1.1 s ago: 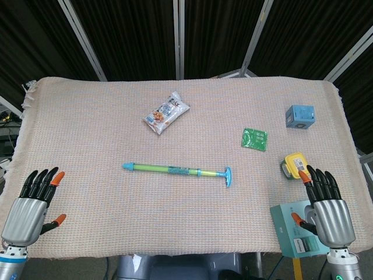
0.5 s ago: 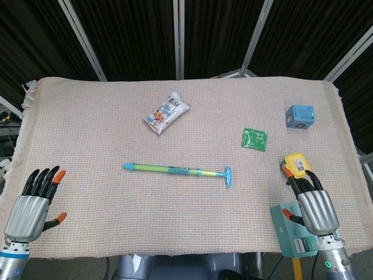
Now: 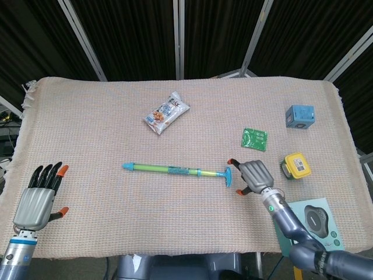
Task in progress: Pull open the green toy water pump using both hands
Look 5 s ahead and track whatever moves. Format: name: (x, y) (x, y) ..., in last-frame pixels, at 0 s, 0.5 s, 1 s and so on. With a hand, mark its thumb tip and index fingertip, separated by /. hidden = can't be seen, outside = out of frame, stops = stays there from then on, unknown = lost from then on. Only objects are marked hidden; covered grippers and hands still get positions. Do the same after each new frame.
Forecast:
green toy water pump: (177, 171) (177, 171) (177, 171) (176, 171) (177, 175) (179, 175) (181, 174) (182, 174) (183, 170) (181, 166) (179, 162)
left robot hand: (68, 208)/(67, 166) (66, 206)/(66, 165) (67, 207)/(68, 165) (67, 206)/(68, 165) (89, 199)/(92, 164) (123, 188)/(130, 164) (139, 185)/(145, 167) (143, 183)/(148, 170) (135, 177)/(138, 167) (119, 175)/(121, 164) (103, 171)/(104, 161)
right robot hand: (237, 191)/(228, 162) (219, 181)/(214, 167) (217, 180)/(213, 169) (216, 178)/(212, 170) (216, 178)/(213, 170) (218, 177)/(215, 169) (220, 176)/(218, 169) (221, 175)/(218, 168) (226, 171)/(225, 164) (238, 166)/(238, 159) (251, 160)/(250, 153)

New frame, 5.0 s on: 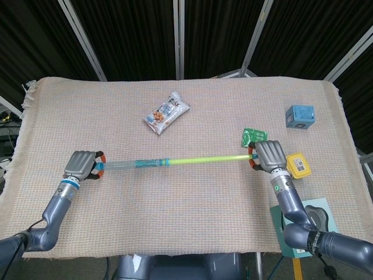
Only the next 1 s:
green toy water pump: (179, 162) (176, 160) (168, 169)
left robot hand: (103, 171)/(104, 161) (96, 170)/(98, 160) (91, 177)/(94, 142)
right robot hand: (251, 160)/(250, 153) (251, 160)/(250, 153) (254, 171)/(249, 135)

